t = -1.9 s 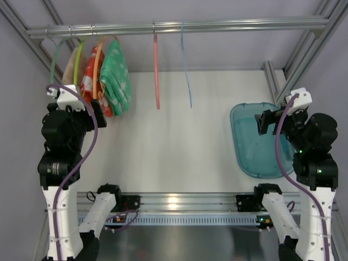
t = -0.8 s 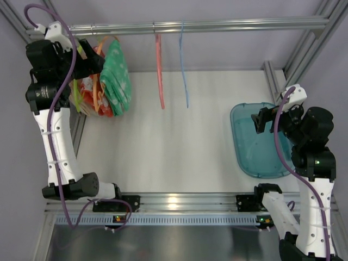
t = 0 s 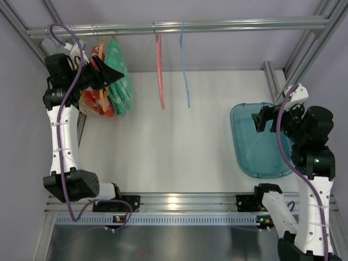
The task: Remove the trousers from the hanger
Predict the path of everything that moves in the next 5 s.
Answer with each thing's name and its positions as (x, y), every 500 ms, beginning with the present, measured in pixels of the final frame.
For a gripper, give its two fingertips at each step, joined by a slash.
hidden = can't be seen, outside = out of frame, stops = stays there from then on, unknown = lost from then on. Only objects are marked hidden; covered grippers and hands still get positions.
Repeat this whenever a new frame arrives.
green and white trousers: (117, 78) (117, 78) (117, 79) (117, 80) (115, 79) (115, 78) (123, 67) (137, 72) (120, 93) (120, 97) (119, 99)
orange hanger: (102, 72) (103, 72) (101, 72) (100, 72) (100, 73) (101, 73) (111, 64) (121, 76) (111, 95) (108, 98) (106, 99)
left gripper: (114, 70)/(124, 75) (123, 70)/(123, 75) (113, 69)/(110, 75) (112, 70)/(110, 75) (114, 72)/(114, 75) (116, 71)/(116, 74) (127, 70)/(127, 72) (138, 84)/(138, 86) (132, 103)/(132, 105) (129, 101)/(129, 103) (127, 99)/(127, 102)
right gripper: (252, 114)/(258, 132) (252, 114)/(258, 132) (251, 114)/(257, 132) (251, 113)/(257, 131) (250, 114)/(257, 131) (249, 115)/(256, 131) (249, 115)/(256, 132) (248, 115)/(255, 131) (236, 110)/(245, 127) (186, 115)/(181, 138) (148, 115)/(135, 141)

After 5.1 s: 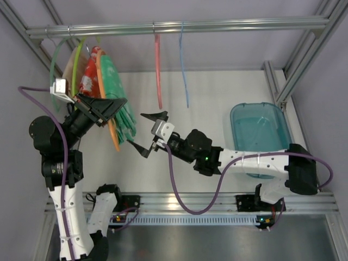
green and white trousers: (118, 99) (117, 99) (116, 98) (116, 93) (133, 109) (137, 103) (141, 96) (154, 88) (185, 76) (240, 99) (299, 129)
orange hanger: (105, 99) (104, 101) (104, 101) (104, 101) (116, 110) (119, 114) (121, 117) (121, 127) (122, 138) (122, 136) (122, 132)
left gripper: (127, 99)/(127, 101) (127, 104)/(127, 107) (127, 105)/(127, 108) (126, 106)/(126, 108) (133, 117)/(133, 119) (137, 127)/(137, 129) (138, 132)/(138, 134) (138, 137)/(138, 139) (139, 144)/(139, 146) (139, 143)/(139, 145) (138, 140)/(138, 142)
right gripper: (140, 114)/(127, 140) (128, 104)/(115, 131) (123, 103)/(113, 124) (122, 99)/(122, 106) (139, 94)/(139, 101) (144, 81)/(143, 90) (147, 73)/(146, 83) (167, 68)/(165, 79) (212, 52)/(205, 67) (270, 81)/(262, 97) (318, 126)/(311, 134)

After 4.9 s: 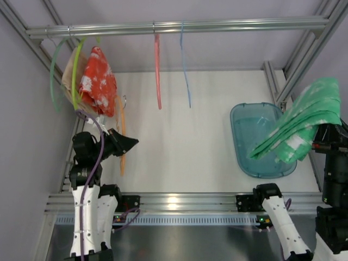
green and white trousers: (302, 123) (288, 155) (269, 144) (269, 139) (266, 138) stops
orange hanger: (122, 133) (122, 128) (123, 126) (123, 115) (131, 89) (140, 72) (142, 59) (144, 48) (145, 55) (145, 59) (147, 66)
left gripper: (138, 140)/(138, 142) (138, 138)/(138, 140) (139, 139)/(139, 141) (139, 131)/(139, 133) (146, 104)/(146, 106) (155, 90)/(155, 92) (158, 80)/(158, 82) (161, 71)/(161, 73) (162, 71)/(162, 73) (162, 71)/(162, 73) (161, 67)/(159, 72)
right gripper: (321, 122)/(315, 129) (305, 144)/(298, 154) (288, 122)/(282, 133) (272, 105)/(267, 119) (260, 102)/(261, 112) (257, 100)/(259, 110) (257, 101)/(259, 112) (256, 102)/(259, 114) (255, 104)/(259, 116) (255, 105)/(259, 118) (255, 107)/(258, 120)

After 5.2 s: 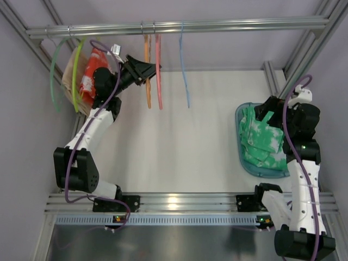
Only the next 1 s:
left gripper: (161, 65)/(158, 72) (140, 65)/(153, 69) (126, 70)/(147, 86)

